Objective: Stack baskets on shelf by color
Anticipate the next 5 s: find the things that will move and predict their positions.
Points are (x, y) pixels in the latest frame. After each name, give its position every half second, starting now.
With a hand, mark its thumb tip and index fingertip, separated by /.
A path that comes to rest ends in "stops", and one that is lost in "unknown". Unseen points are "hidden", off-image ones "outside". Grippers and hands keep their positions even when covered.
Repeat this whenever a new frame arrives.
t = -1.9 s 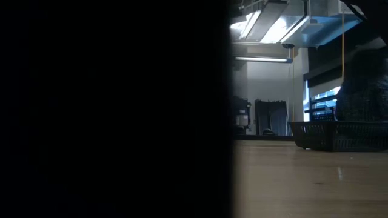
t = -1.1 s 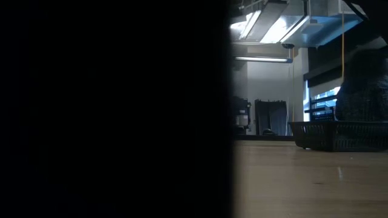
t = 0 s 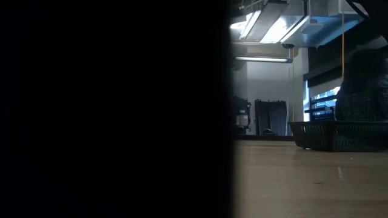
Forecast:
human hand on the right: outside outside outside outside (333, 109)/(330, 113) (258, 108)/(254, 112) outside outside outside outside outside

